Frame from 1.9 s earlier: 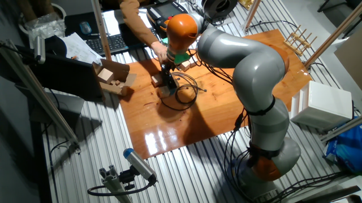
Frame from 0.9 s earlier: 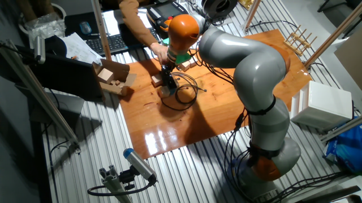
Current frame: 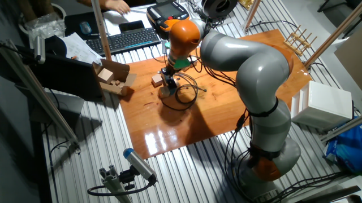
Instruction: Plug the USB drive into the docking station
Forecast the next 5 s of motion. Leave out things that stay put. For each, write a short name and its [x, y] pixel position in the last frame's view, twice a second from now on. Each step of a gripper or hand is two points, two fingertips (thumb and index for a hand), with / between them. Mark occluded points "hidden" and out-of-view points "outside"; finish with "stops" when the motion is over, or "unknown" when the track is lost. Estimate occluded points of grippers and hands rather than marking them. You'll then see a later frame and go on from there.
human hand: [128, 9]/[124, 14] [121, 11]/[118, 16] [119, 12]/[116, 17] stops

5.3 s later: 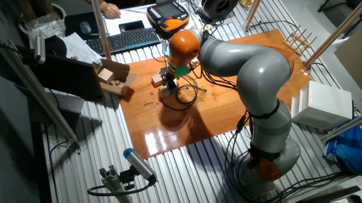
human hand: [119, 13]/[117, 17] [150, 37]/[149, 45] [163, 61]/[162, 69] [167, 66]/[165, 75] stops

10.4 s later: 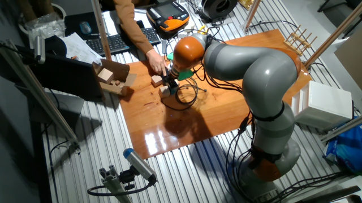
USB plug with black cable: [167, 78] [167, 78] [167, 78] [167, 78] [167, 77] [166, 74] [166, 71] [166, 70] stops
gripper: [170, 80]/[172, 80] [171, 81]/[172, 80] [171, 80]/[172, 80] [171, 80]/[172, 79] [171, 79]/[172, 79] [167, 76]/[169, 76] [166, 70]/[168, 70] [167, 69]/[168, 68] [167, 68]/[168, 68] stops

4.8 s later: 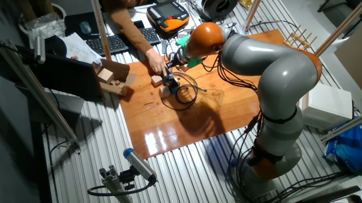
human hand: [166, 67]/[166, 76] [167, 67]/[166, 76] [167, 67]/[166, 76] [168, 68]/[166, 76] [167, 67]/[166, 76] [167, 66]/[166, 75] [168, 64]/[167, 72] [169, 63]/[167, 69] [169, 61]/[166, 68] [168, 55]/[167, 61] [165, 46]/[165, 51]

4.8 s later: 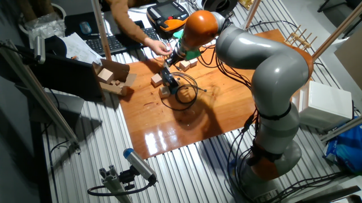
small white round object: [166, 68] [164, 64] [134, 58] hidden [143, 69] hidden hidden [155, 69] [157, 70] hidden hidden
human hand: [169, 49]/[170, 53] [159, 42]/[157, 47] [162, 45]/[158, 48] [157, 46]/[155, 51] [156, 45]/[154, 51] [166, 47]/[163, 54] [169, 49]/[167, 55] [171, 49]/[169, 56] [172, 48]/[170, 54] [165, 52]/[163, 57] [159, 55]/[156, 61]

